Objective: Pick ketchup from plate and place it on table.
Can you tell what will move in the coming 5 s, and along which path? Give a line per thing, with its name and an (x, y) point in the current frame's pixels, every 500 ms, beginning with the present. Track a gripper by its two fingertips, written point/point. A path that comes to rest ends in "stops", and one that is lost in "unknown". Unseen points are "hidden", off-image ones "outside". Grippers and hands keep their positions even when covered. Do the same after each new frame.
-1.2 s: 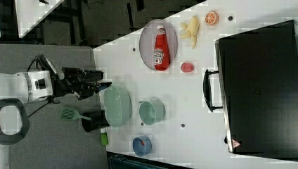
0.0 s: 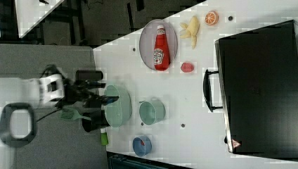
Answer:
red ketchup bottle: (161, 50) (161, 50) (161, 50) (161, 50) (161, 50) (159, 50) (158, 51) (156, 52) (130, 52) (126, 59) (147, 73)
black robot gripper: (118, 98)/(105, 85) (132, 86)/(119, 79) (146, 74)/(133, 72) (155, 67)/(143, 66) (165, 59)/(153, 59) (169, 59)/(158, 59) (170, 60)/(159, 60) (168, 60)/(157, 60) (144, 63)/(131, 63) (140, 72)/(126, 72) (158, 87)/(146, 85)

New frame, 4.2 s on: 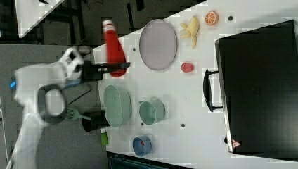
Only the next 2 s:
red ketchup bottle: (115, 51) (136, 65) (157, 79) (175, 91) (177, 91)
black robot gripper: (130, 65)/(115, 65) (149, 79)/(135, 78) (167, 93)/(155, 92) (182, 105)/(170, 102) (163, 101)/(150, 93)

